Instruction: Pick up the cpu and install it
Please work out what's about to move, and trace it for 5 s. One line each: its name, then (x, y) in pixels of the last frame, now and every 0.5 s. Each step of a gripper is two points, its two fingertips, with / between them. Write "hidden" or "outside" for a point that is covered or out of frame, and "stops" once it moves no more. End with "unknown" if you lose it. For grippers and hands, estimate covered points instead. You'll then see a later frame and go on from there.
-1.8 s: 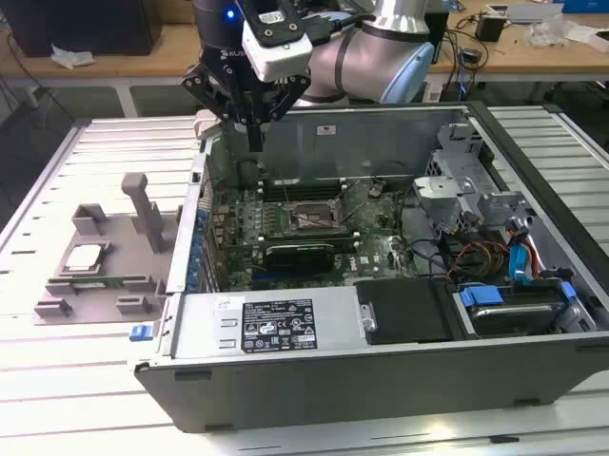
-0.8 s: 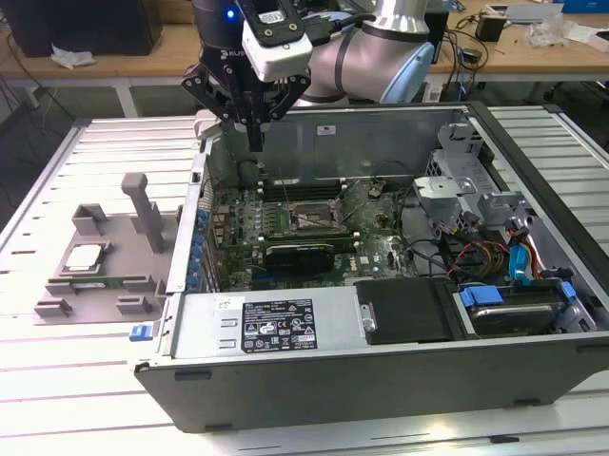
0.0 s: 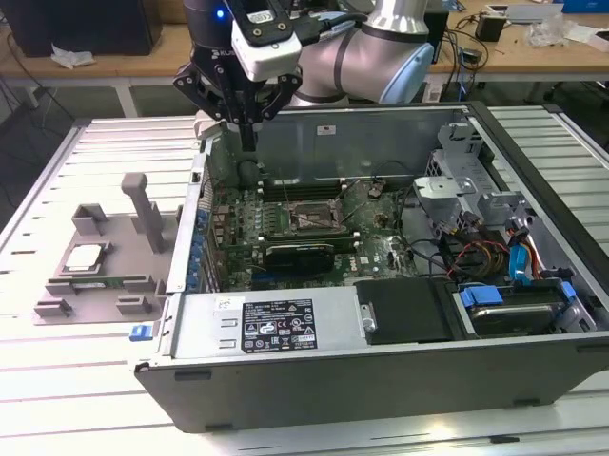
gripper: (253, 148)/(252, 148) (247, 147)/(247, 147) (240, 146)/(240, 146) (236, 145)/(235, 145) (230, 144)/(230, 144) (226, 143)/(225, 143) (219, 142)/(218, 142) (212, 140)/(211, 140) (202, 138)/(202, 138) (194, 136)/(193, 136) (185, 134)/(184, 134)

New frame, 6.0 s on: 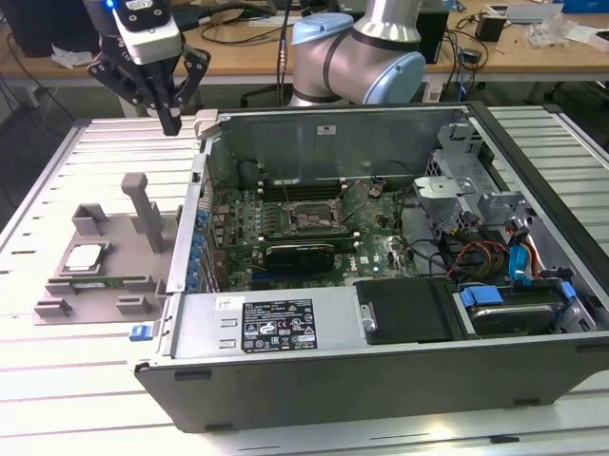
gripper: (174, 130)/(174, 130) (166, 130)/(165, 130) (159, 135)/(158, 135) (146, 140)/(146, 140) (137, 143)/(136, 143) (128, 145)/(128, 145) (116, 147)/(115, 147) (110, 151)/(109, 151) (106, 154)/(105, 154) (102, 157)/(101, 157) (99, 161)/(98, 161)

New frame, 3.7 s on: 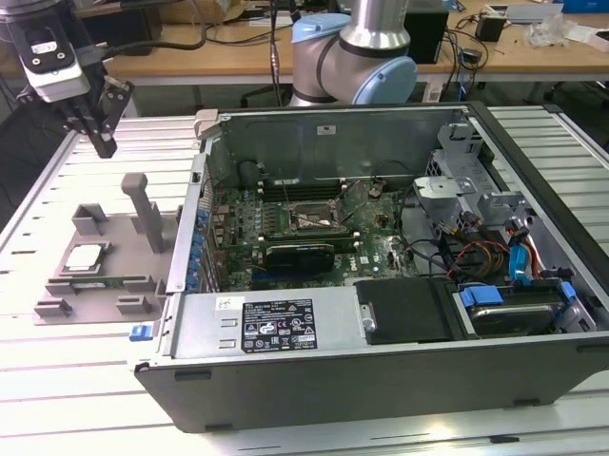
gripper: (108, 152)/(107, 152) (104, 155)/(104, 155) (100, 159)/(99, 159) (98, 163)/(97, 163) (95, 168)/(94, 168) (91, 173)/(91, 173) (90, 178)/(89, 178) (89, 182)/(89, 182) (89, 188)/(88, 188) stops

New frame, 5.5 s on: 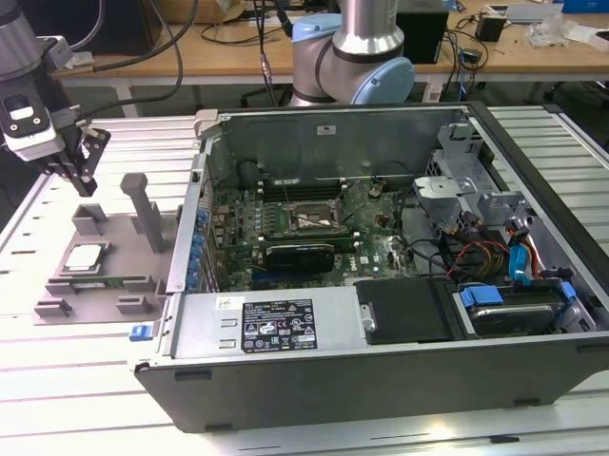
gripper: (88, 190)/(88, 190) (88, 190)/(88, 190) (87, 192)/(86, 192) (83, 196)/(83, 196) (79, 200)/(79, 200) (78, 204)/(77, 204) (78, 212)/(77, 212) (77, 218)/(77, 218) (76, 223)/(76, 223) (78, 227)/(77, 227) (78, 231)/(78, 231)

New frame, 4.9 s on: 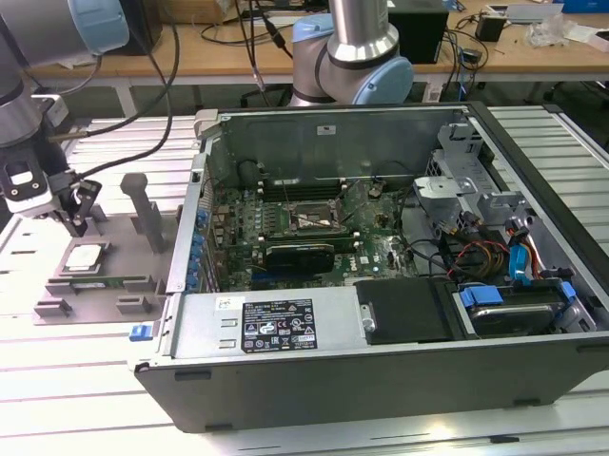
gripper: (78, 230)/(78, 230) (79, 235)/(78, 235) (80, 238)/(79, 238) (80, 240)/(80, 240) (80, 242)/(79, 242) (79, 246)/(78, 246) (79, 249)/(78, 249) (78, 250)/(78, 250) (82, 250)/(74, 250) (92, 249)/(63, 250) (97, 248)/(56, 249)

